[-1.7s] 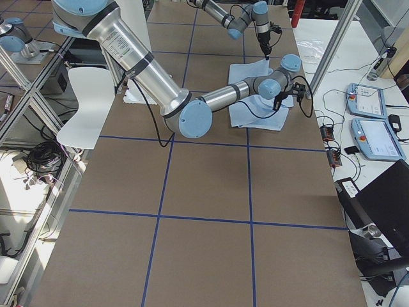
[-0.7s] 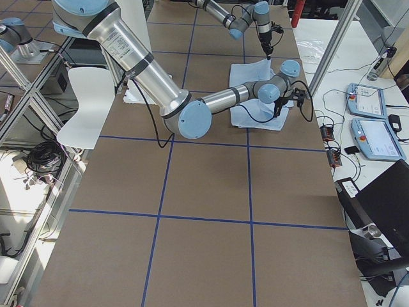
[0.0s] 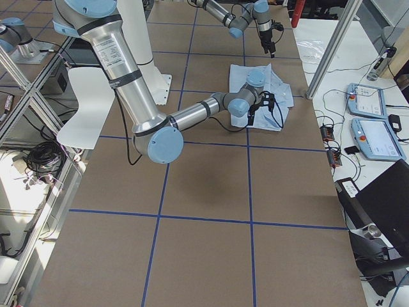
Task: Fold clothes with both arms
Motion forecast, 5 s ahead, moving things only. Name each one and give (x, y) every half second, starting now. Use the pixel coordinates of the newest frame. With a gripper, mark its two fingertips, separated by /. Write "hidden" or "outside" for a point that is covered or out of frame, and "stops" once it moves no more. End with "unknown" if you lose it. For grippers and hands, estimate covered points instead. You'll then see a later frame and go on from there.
light blue shirt: (259, 98) (259, 98) (259, 98) (259, 98) (242, 104) (223, 110) (204, 117) (197, 119) stops
robot's left gripper: (267, 54)/(272, 58) (267, 54)/(272, 58) (266, 53)/(272, 57) (266, 54)/(271, 58) (266, 54)/(271, 58) (266, 54)/(271, 57) (266, 53)/(271, 56) (262, 54)/(268, 57) (247, 63)/(252, 67) (224, 74)/(229, 79) (212, 80)/(217, 86)
robot's right gripper: (252, 110)/(251, 125) (234, 115)/(234, 129) (234, 119)/(234, 128) (235, 123)/(235, 125) (225, 124)/(225, 124) (190, 124)/(190, 124) (152, 115)/(152, 115) (146, 105)/(147, 112) (177, 87)/(178, 103) (199, 86)/(198, 102) (202, 85)/(201, 102)

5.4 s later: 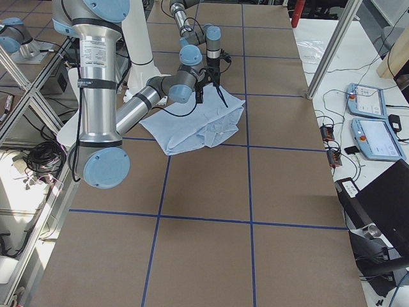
light blue shirt: (195, 119) (200, 116) (206, 112) (217, 107) (231, 100) stops
robot's left gripper: (212, 83)/(215, 86) (213, 84)/(213, 84) (222, 77)/(222, 77) (243, 73)/(243, 73) (263, 75)/(263, 75) (270, 75)/(270, 75) (271, 73)/(273, 74) (263, 62)/(269, 66) (253, 52)/(258, 56) (248, 49)/(252, 52) (247, 50)/(252, 53)
robot's right gripper: (202, 85)/(202, 101) (202, 85)/(202, 101) (202, 86)/(202, 103) (202, 86)/(202, 103) (202, 85)/(202, 102) (203, 86)/(202, 102) (205, 88)/(204, 104) (208, 90)/(208, 105) (207, 88)/(208, 100) (201, 92)/(204, 102) (197, 97)/(201, 106)

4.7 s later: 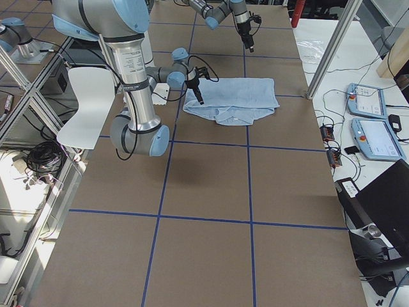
robot's left gripper: (248, 49)/(252, 53) (247, 50)/(252, 53) (247, 50)/(252, 53) (247, 50)/(251, 54) (246, 52)/(250, 55) (244, 53)/(248, 57) stops
robot's right gripper: (199, 95)/(203, 104) (197, 98)/(201, 107) (196, 100)/(200, 109) (197, 102)/(202, 110) (198, 112)/(203, 120) (197, 121)/(202, 130) (208, 104)/(213, 113) (213, 105)/(218, 113) (213, 109)/(219, 117) (221, 116)/(227, 123) (228, 120)/(235, 128)

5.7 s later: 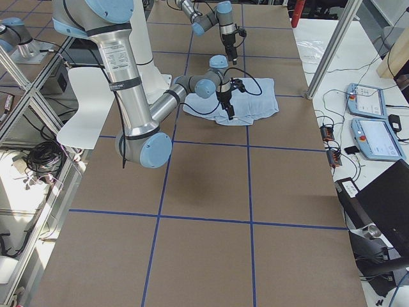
robot's left gripper: (223, 64)/(228, 68) (200, 70)/(204, 75) (190, 74)/(193, 80) (188, 77)/(191, 82) (188, 79)/(190, 83) (188, 80)/(190, 83) (189, 80)/(190, 82) (191, 81)/(191, 81) stops
robot's right gripper: (222, 108)/(228, 118) (217, 102)/(220, 114) (215, 100)/(218, 112) (215, 99)/(218, 111) (215, 99)/(218, 111) (215, 99)/(218, 111) (215, 99)/(218, 111) (214, 98)/(217, 110) (206, 95)/(205, 107) (199, 94)/(193, 105) (192, 95)/(184, 104)

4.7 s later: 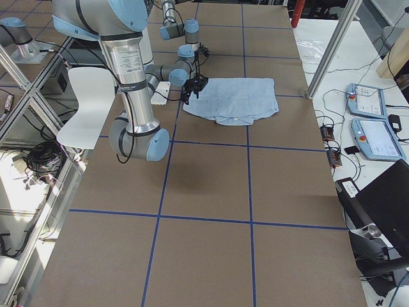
robot's right gripper: (196, 94)/(189, 104) (191, 97)/(183, 105) (189, 100)/(180, 108) (188, 102)/(179, 110) (188, 102)/(179, 110) (188, 102)/(179, 110) (187, 101)/(179, 109) (187, 101)/(179, 109) (188, 102)/(181, 109) (187, 105)/(183, 108) (189, 104)/(189, 104)

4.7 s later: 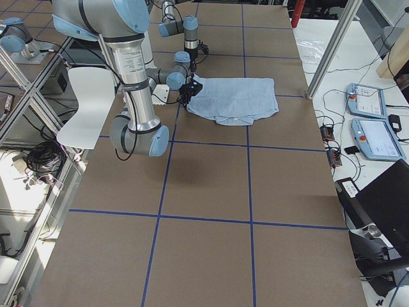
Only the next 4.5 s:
light blue shirt: (233, 100) (232, 98) (231, 97) (223, 95) (211, 92) (216, 93) (221, 93) (225, 94) stops
robot's left gripper: (192, 77)/(192, 77) (193, 76)/(193, 76) (191, 72)/(191, 72) (183, 62)/(183, 62) (177, 50)/(177, 50) (202, 54)/(202, 54) (233, 61)/(233, 62) (241, 65)/(241, 65) (243, 67)/(243, 67) (244, 64)/(246, 66)
robot's right gripper: (187, 105)/(185, 108) (190, 101)/(190, 101) (190, 93)/(189, 93) (182, 78)/(182, 78) (179, 71)/(178, 72) (203, 75)/(203, 75) (228, 83)/(228, 83) (241, 87)/(241, 87) (245, 90)/(245, 90) (247, 88)/(245, 93)

